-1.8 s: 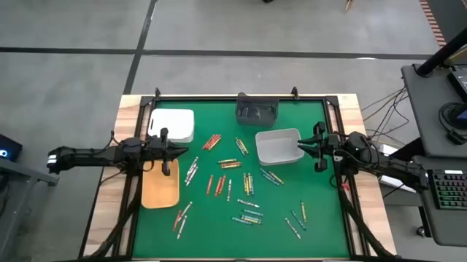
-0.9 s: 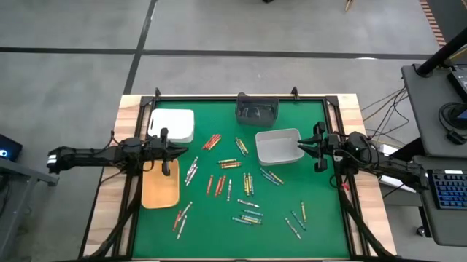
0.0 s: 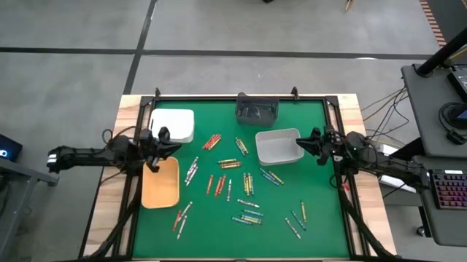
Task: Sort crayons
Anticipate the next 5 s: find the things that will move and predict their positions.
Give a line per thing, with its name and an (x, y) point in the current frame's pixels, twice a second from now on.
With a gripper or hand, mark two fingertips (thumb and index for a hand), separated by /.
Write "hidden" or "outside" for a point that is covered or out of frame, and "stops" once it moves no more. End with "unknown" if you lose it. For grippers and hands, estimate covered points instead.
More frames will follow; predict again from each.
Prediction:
robot's left gripper: (181, 146)/(181, 146) (180, 135)/(180, 135) (182, 134)/(182, 134) (188, 120)/(188, 120) (208, 137)/(208, 137) (209, 153)/(209, 153) stops
robot's right gripper: (293, 144)/(293, 142) (292, 143)/(291, 142) (296, 151)/(297, 151) (311, 158)/(313, 157) (309, 160)/(311, 159) (309, 187)/(311, 186) (308, 208)/(311, 206) (302, 208)/(308, 204) (302, 207)/(304, 205) (303, 203)/(303, 202) (282, 181)/(282, 180)

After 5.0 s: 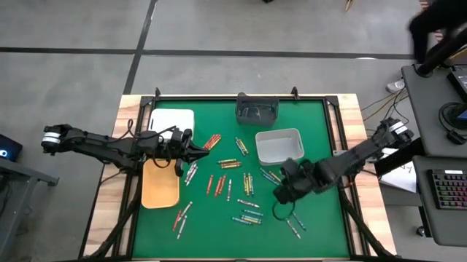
robot's left gripper: (210, 153)/(210, 153) (210, 147)/(210, 147) (210, 145)/(210, 145) (210, 145)/(210, 145) (210, 145)/(210, 145) (209, 145)/(209, 145) (209, 145)/(209, 145) (209, 144)/(209, 144) (215, 158)/(215, 158) (211, 176)/(211, 176) (212, 181)/(212, 181)
robot's right gripper: (282, 181)/(282, 180) (271, 143)/(271, 142) (274, 146)/(274, 146) (271, 145)/(271, 145) (274, 147)/(274, 147) (273, 143)/(273, 143) (273, 144)/(273, 143) (272, 144)/(272, 137) (271, 160)/(272, 155) (279, 183)/(278, 177) (276, 185)/(275, 180)

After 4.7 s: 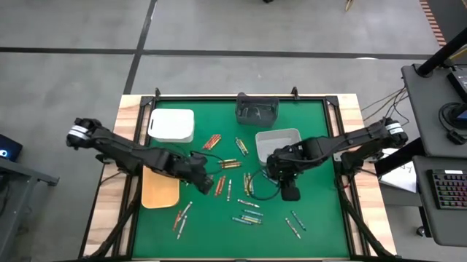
robot's left gripper: (207, 178)/(207, 178) (213, 182)/(213, 182) (210, 178)/(211, 179) (209, 176)/(213, 179) (210, 176)/(214, 179) (210, 178)/(212, 180) (212, 179)/(213, 179) (193, 172)/(193, 172) (162, 171)/(162, 171) (160, 172)/(160, 172) (155, 177)/(157, 178)
robot's right gripper: (277, 186)/(276, 181) (275, 185)/(274, 179) (274, 185)/(273, 179) (272, 185)/(271, 180) (271, 185)/(270, 180) (270, 185)/(270, 180) (266, 184)/(265, 178) (261, 184)/(260, 178) (256, 183)/(255, 177) stops

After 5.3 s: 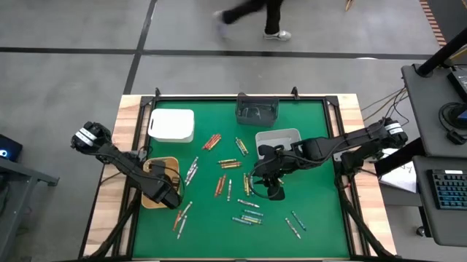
robot's left gripper: (156, 178)/(158, 179) (172, 178)/(174, 179) (196, 173)/(197, 175) (198, 166)/(199, 168) (201, 155)/(203, 157) (218, 170)/(219, 172) (224, 188)/(226, 190) (230, 192)/(232, 194) (228, 189)/(232, 193) stops
robot's right gripper: (255, 183)/(254, 177) (254, 183)/(254, 178) (270, 189)/(270, 184) (273, 195)/(273, 189) (268, 181)/(268, 175) (265, 181)/(265, 175) (273, 199)/(273, 193) stops

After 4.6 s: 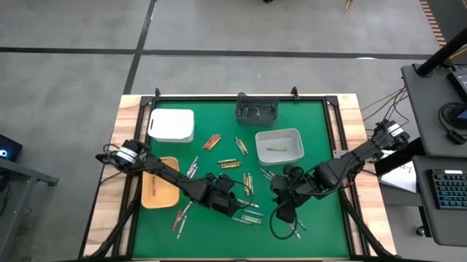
white crayon: (229, 190) hidden hidden hidden (238, 178) (236, 172) (232, 162) (228, 151) (229, 150) (232, 149) (233, 148)
robot's left gripper: (228, 187)/(233, 192) (226, 187)/(230, 190) (227, 188)/(229, 191) (228, 191)/(228, 191) (234, 184)/(234, 184) (228, 172)/(228, 172) (221, 153)/(221, 153) (225, 151)/(225, 151) (229, 152)/(229, 152) (232, 153)/(232, 153) (232, 150)/(232, 152)
robot's right gripper: (273, 201)/(274, 195) (273, 200)/(274, 194) (273, 199)/(274, 194) (273, 199)/(274, 194) (267, 193)/(268, 187) (247, 191)/(247, 184) (233, 160)/(233, 154) (230, 153)/(230, 145) (230, 155)/(229, 145) (230, 151)/(230, 142) (230, 146)/(230, 146)

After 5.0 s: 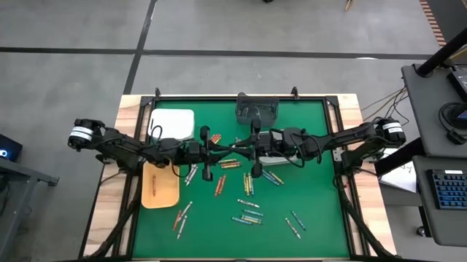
white crayon: (233, 148) (229, 133) hidden hidden hidden hidden hidden hidden hidden hidden hidden
human hand: outside outside outside outside (279, 258)/(276, 246) (284, 254)/(283, 242) (289, 253)/(289, 240) (285, 254)/(284, 242) (285, 254)/(284, 241) (285, 254)/(285, 241) outside
robot's left gripper: (232, 150)/(232, 152) (219, 133)/(222, 141) (203, 120)/(206, 127) (198, 115)/(202, 122) (190, 112)/(195, 119) (186, 111)/(191, 119) (186, 113)/(191, 120) stops
robot's right gripper: (230, 146)/(230, 146) (228, 132)/(228, 132) (239, 94)/(239, 94) (238, 90)/(238, 89) (239, 94)/(239, 94) (250, 101)/(250, 101) (255, 102)/(255, 102) (250, 105)/(250, 104) (253, 108)/(253, 108) (255, 106)/(255, 105) (254, 106)/(255, 104)

